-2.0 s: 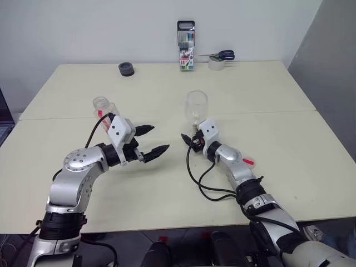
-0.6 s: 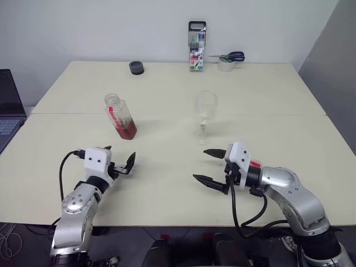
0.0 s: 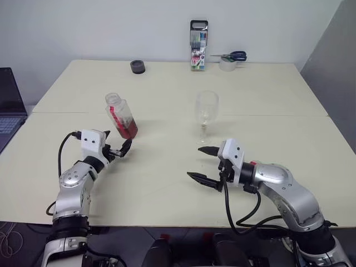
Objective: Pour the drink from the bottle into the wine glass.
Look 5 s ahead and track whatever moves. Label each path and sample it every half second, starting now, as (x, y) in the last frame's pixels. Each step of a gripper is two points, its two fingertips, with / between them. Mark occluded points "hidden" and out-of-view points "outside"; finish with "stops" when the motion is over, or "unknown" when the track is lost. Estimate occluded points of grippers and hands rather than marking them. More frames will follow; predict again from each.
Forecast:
clear bottle with red label: (122, 116) (122, 116) (122, 116) (123, 116) (134, 109) (158, 90) (174, 80) (179, 77) (183, 74) (186, 72) (185, 70)
left gripper: (110, 131)/(132, 138) (112, 121)/(134, 128) (113, 114)/(135, 120) (114, 112)/(134, 116) (126, 104)/(143, 109) (153, 86)/(168, 94) (172, 75)/(184, 87) (181, 69)/(185, 83) (189, 63)/(187, 81) (193, 60)/(189, 77) (192, 59)/(188, 76)
right gripper: (187, 172)/(197, 149) (186, 171)/(197, 147) (182, 166)/(194, 142) (181, 163)/(193, 139) (188, 154)/(202, 132) (202, 138)/(220, 120) (211, 127)/(232, 112) (211, 124)/(232, 109) stops

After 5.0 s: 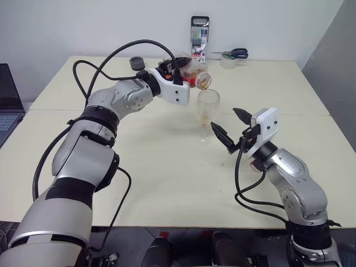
clear bottle with red label: (185, 70) (185, 68) (185, 66) (185, 65) (185, 63) (185, 61) (185, 58) (186, 55) (187, 56) (187, 63) (161, 75)
left gripper: (192, 59)/(188, 76) (192, 57)/(188, 74) (192, 55)/(188, 72) (192, 54)/(188, 71) (192, 52)/(188, 70) (192, 50)/(188, 67) (193, 47)/(188, 64) (193, 43)/(189, 61) (194, 44)/(190, 62) (190, 51)/(190, 69) (158, 69)/(169, 78)
right gripper: (210, 122)/(233, 108) (209, 125)/(231, 112) (207, 125)/(229, 113) (205, 125)/(227, 112) (203, 125)/(226, 112) (203, 126)/(225, 112) (202, 127)/(224, 113) (200, 128)/(223, 114) (198, 130)/(220, 115) (198, 130)/(221, 115) (191, 141)/(210, 121)

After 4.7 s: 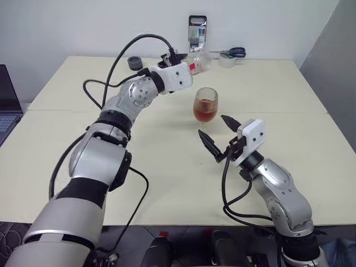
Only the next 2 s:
clear bottle with red label: (187, 66) (144, 81) (124, 111) stops
left gripper: (188, 54)/(190, 71) (137, 80)/(155, 83) (116, 108)/(133, 111) (112, 114)/(135, 118) (113, 125)/(137, 130)
right gripper: (198, 130)/(221, 115) (186, 148)/(202, 125) (176, 152)/(190, 126) (175, 153)/(189, 127) (185, 155)/(200, 135)

